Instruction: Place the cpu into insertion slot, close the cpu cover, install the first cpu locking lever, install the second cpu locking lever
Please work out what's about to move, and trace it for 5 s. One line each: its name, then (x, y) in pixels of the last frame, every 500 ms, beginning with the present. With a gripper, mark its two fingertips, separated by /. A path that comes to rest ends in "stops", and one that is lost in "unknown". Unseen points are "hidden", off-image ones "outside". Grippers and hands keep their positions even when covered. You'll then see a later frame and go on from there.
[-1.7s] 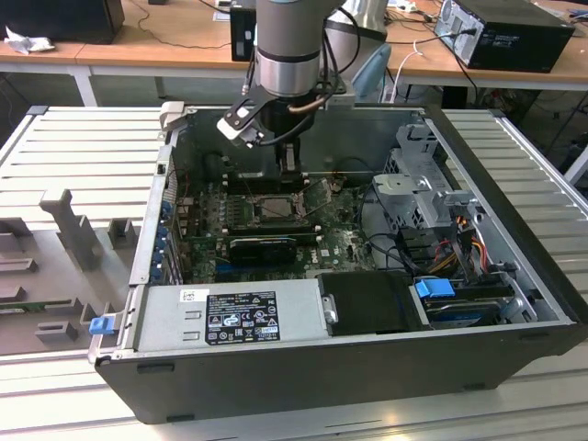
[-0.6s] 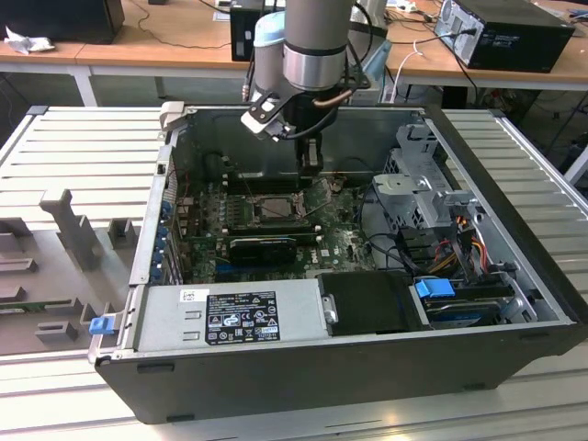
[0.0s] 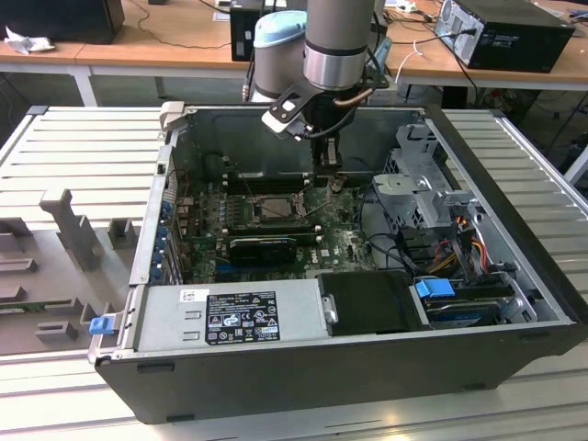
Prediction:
gripper: (318, 186)/(318, 186) (330, 186)/(330, 186) (338, 186)/(338, 185) (341, 188)/(340, 188) (338, 192)/(338, 192) (336, 193)/(336, 192) (334, 193)/(334, 192) (331, 193)/(331, 192) (330, 193)/(330, 193) stops

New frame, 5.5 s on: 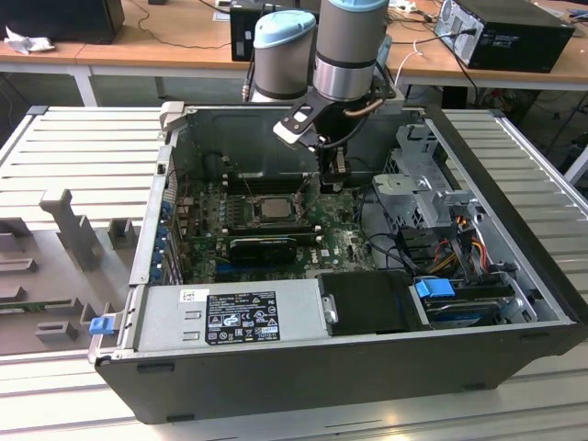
gripper: (325, 193)/(325, 193) (321, 193)/(321, 193) (320, 193)/(320, 193) (318, 193)/(318, 193) (317, 193)/(317, 193) (316, 193)/(316, 193) (314, 193)/(314, 193) stops

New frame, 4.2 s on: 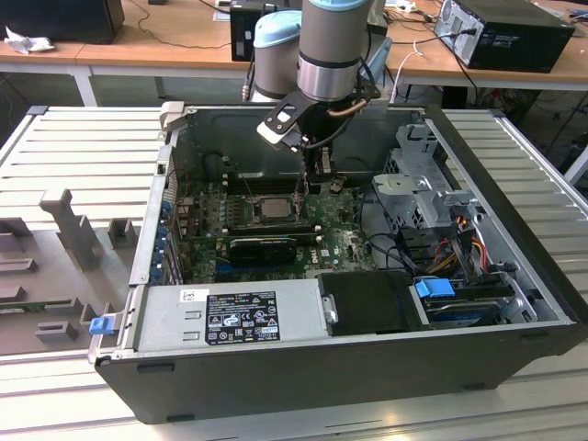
metal CPU socket cover: (301, 190) (301, 190) (300, 190) (300, 190) (287, 195) (280, 201) (277, 208) stops

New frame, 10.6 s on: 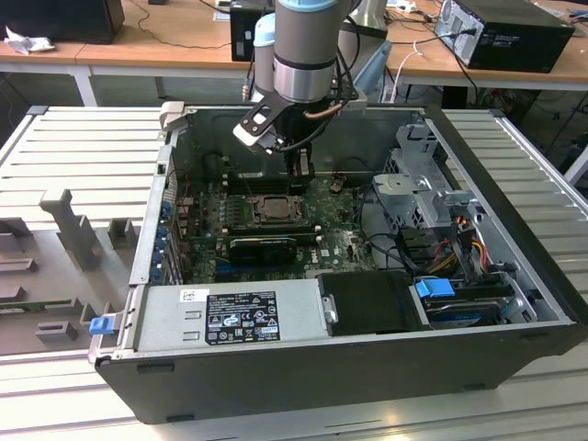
gripper: (294, 195)/(294, 195) (290, 200)/(290, 199) (285, 202)/(285, 202) (281, 202)/(281, 202) (278, 202)/(278, 202) (276, 202)/(276, 202) (276, 202)/(276, 202) (276, 201)/(276, 201) (276, 199)/(276, 199) (276, 195)/(276, 195) (276, 194)/(276, 194)

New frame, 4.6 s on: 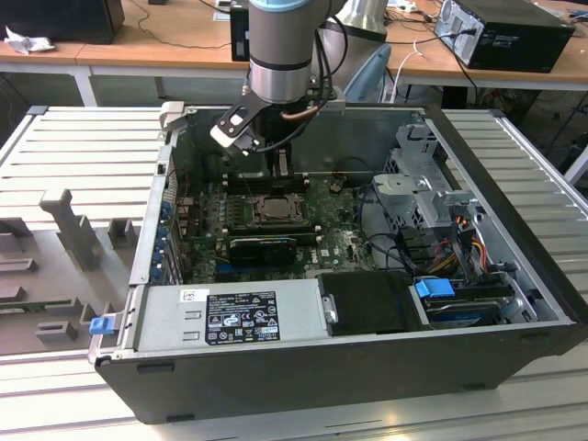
gripper: (276, 195)/(276, 195) (276, 194)/(276, 194) (276, 194)/(276, 193) (276, 193)/(276, 193) (277, 192)/(276, 191) (277, 191)/(277, 190) (277, 189)/(277, 189) (277, 184)/(277, 184) stops

